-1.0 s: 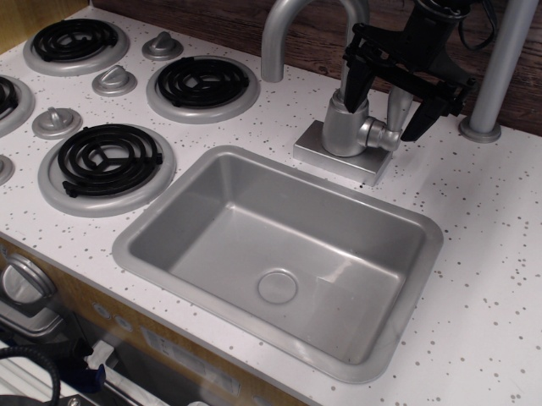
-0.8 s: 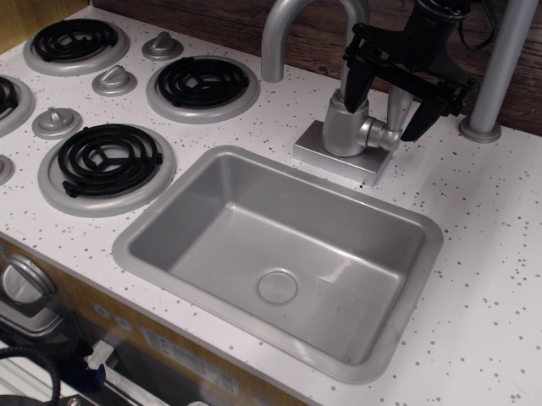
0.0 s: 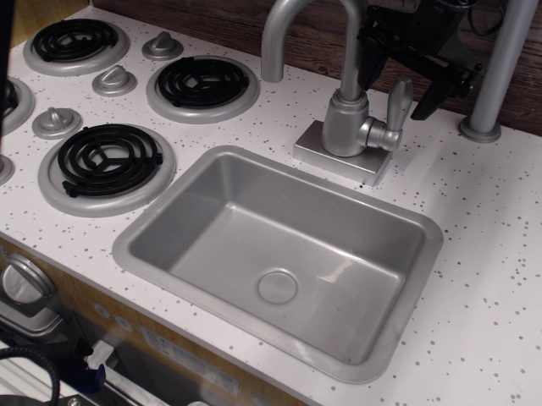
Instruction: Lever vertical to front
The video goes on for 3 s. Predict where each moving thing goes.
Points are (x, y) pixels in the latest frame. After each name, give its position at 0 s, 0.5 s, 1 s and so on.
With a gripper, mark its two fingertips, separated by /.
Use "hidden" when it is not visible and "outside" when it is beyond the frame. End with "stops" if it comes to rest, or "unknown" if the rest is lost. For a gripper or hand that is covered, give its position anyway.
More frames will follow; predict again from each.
silver faucet lever: (395, 115) (395, 116) (395, 117) (388, 129) (383, 142) (381, 148) (379, 153)
black robot gripper: (363, 90)/(415, 119) (378, 86)/(420, 108) (387, 96)/(413, 109) (375, 120)/(401, 131) (375, 146)/(385, 151) (371, 149)/(386, 154) (368, 151)/(386, 158)

